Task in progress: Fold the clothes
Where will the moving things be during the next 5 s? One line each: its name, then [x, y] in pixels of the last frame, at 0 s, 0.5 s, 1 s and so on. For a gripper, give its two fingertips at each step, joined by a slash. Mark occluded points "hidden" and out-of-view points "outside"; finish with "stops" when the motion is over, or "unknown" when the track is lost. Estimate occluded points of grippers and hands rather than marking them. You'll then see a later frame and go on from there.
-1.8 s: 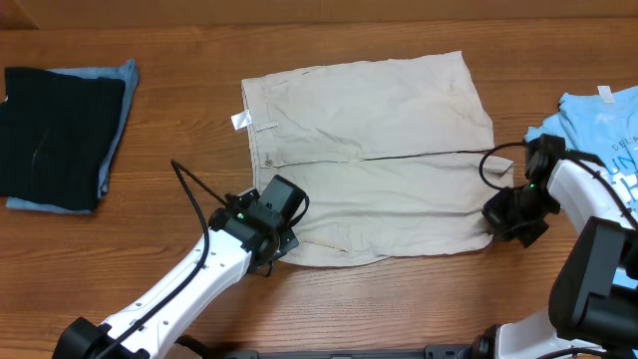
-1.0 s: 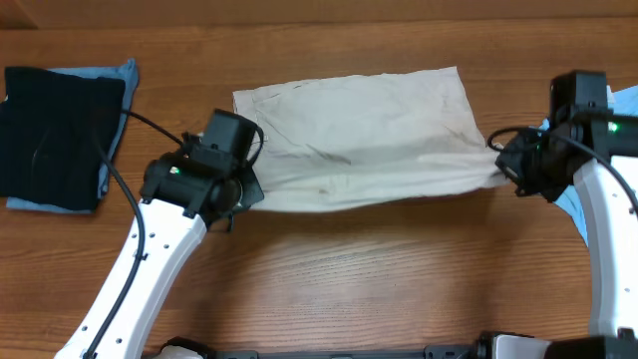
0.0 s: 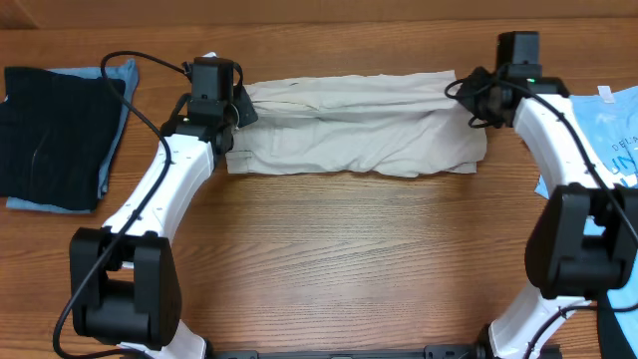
beige shorts: [354, 125] [347, 121] [346, 121] [346, 121] [346, 122] [346, 122] [346, 122] [343, 123] [342, 122] stops
robot's left gripper: [231, 104]/[231, 104] [189, 64]/[225, 49] [246, 114]/[246, 114] [238, 42]/[239, 42] [287, 88]/[287, 88] [255, 67]/[255, 67] [309, 131]/[309, 131] [290, 165]/[290, 165] [269, 167]/[269, 167] [258, 94]/[264, 92] [243, 95]/[243, 95]
robot's right gripper: [469, 99]/[469, 99] [434, 60]/[461, 72] [424, 136]/[424, 136] [426, 100]/[426, 100] [411, 81]/[411, 81] [414, 62]/[414, 62] [359, 149]/[359, 149] [369, 169]/[369, 169] [408, 164]/[408, 164] [430, 91]/[430, 91] [422, 86]/[422, 86]

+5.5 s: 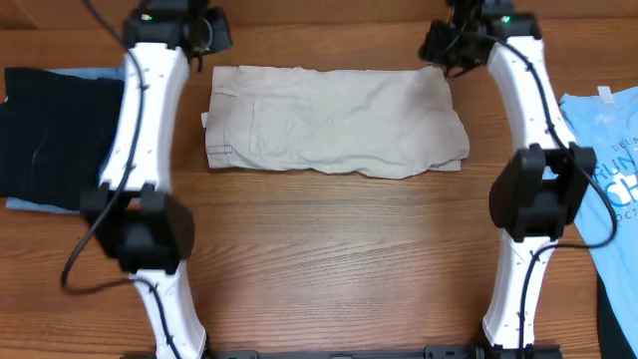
robot's left gripper: [210, 38]/[210, 38] [189, 128]/[191, 127] [192, 137]/[199, 133] [175, 145]/[217, 124] [175, 137]/[216, 117] stops
robot's right gripper: [421, 49]/[421, 49] [323, 138]/[323, 138] [327, 153]/[327, 153] [318, 132]/[318, 132] [312, 98]/[312, 98] [323, 119]/[323, 119] [328, 86]/[328, 86] [318, 89]/[318, 89] [317, 88]/[318, 88] [472, 45]/[478, 47] [488, 79]/[535, 99]

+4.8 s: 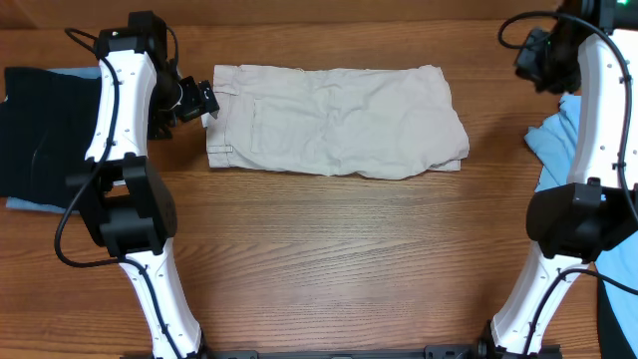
robot's left gripper: [175, 137]/[216, 117] [175, 137]/[216, 116] [178, 123]/[218, 103] [215, 135]/[255, 122] [214, 142]/[254, 129] [233, 138]/[237, 136] [226, 115]/[231, 114] [247, 89]/[252, 90] [262, 89]/[266, 90] [256, 94]/[260, 95] [265, 92]/[270, 93]
robot's right gripper: [518, 76]/[534, 84] [486, 82]/[533, 103] [487, 82]/[534, 103] [481, 79]/[523, 100] [385, 105]/[414, 112] [334, 104]/[334, 104] [317, 124]/[317, 124] [302, 139]/[302, 139] [320, 92]/[320, 92] [279, 111]/[279, 111] [390, 105]/[390, 105]

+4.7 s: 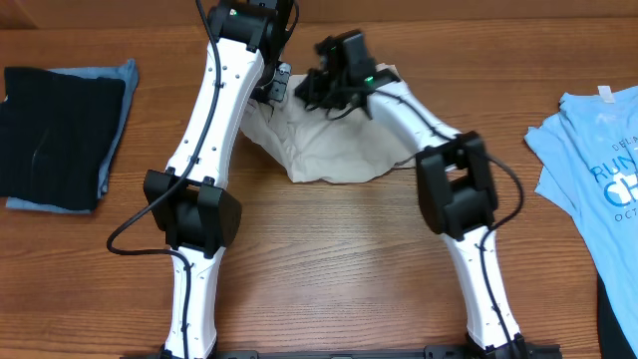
beige shorts: [338, 126] [350, 126] [361, 126] [322, 130] [315, 133] [324, 139] [334, 144] [342, 148] [350, 152] [356, 154] [354, 150]
robot's left gripper: [256, 94]/[260, 96] [282, 89]/[287, 91] [288, 82]/[293, 84] [249, 77]/[253, 79] [248, 78]/[253, 80] [269, 77]/[274, 80] [280, 79]/[284, 81] [299, 92]/[304, 93] [342, 121]/[347, 122] [356, 126]/[378, 132] [326, 72]/[337, 74]
robot's right gripper: [303, 91]/[303, 91] [407, 122]/[408, 122] [392, 148]/[392, 148] [308, 133]/[308, 133] [270, 134]/[270, 134] [265, 148]/[265, 148] [387, 139]/[387, 139] [401, 148]/[401, 148] [401, 148]/[401, 148] [401, 149]/[402, 149] [432, 111]/[432, 111]

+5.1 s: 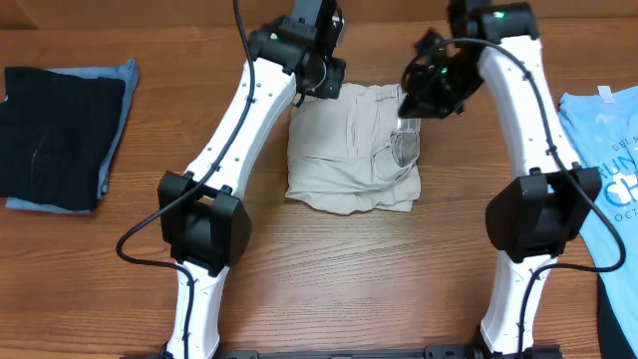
beige shorts: [354, 149] [356, 151] [359, 158] [361, 160] [361, 160] [362, 161] [363, 162] [364, 162] [365, 163] [369, 169] [372, 175]
robot's left gripper: [324, 82]/[328, 82] [327, 94]/[330, 95] [310, 94]/[310, 94] [300, 83]/[302, 83] [296, 107]/[308, 108] [295, 107]/[308, 109] [295, 107]/[309, 109] [301, 119]/[326, 119] [317, 121]/[317, 121] [321, 123]/[321, 123] [322, 127]/[322, 127]
robot's right gripper: [402, 114]/[402, 114] [380, 193]/[380, 193] [383, 203]/[383, 203] [352, 204]/[353, 204] [309, 194]/[319, 182] [308, 201]/[313, 182] [316, 206]/[322, 185] [313, 207]/[320, 184] [315, 198]/[317, 194] [320, 208]/[320, 208] [319, 209]/[320, 209]

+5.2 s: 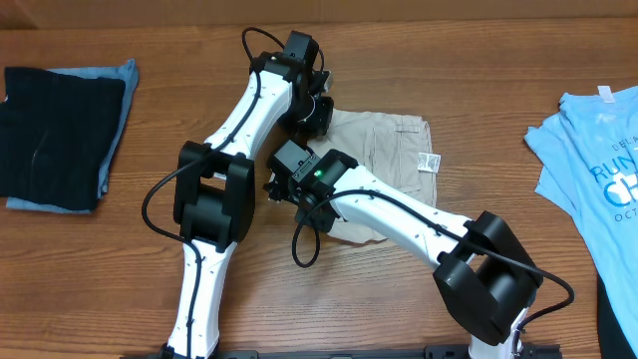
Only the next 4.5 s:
beige shorts: [372, 177] [372, 181] [365, 173] [355, 158] stops
robot's left gripper: [322, 128]/[322, 128] [324, 132]/[324, 132] [324, 134]/[324, 134] [310, 111]/[314, 111] [305, 111]/[315, 111] stops
robot's right gripper: [320, 210]/[320, 210] [318, 218]/[318, 218] [318, 219]/[318, 219] [297, 267]/[307, 239] [307, 198]/[313, 190] [311, 188]/[319, 181] [308, 187]/[318, 178] [308, 186]/[317, 177] [314, 185]/[314, 185] [317, 204]/[320, 201]

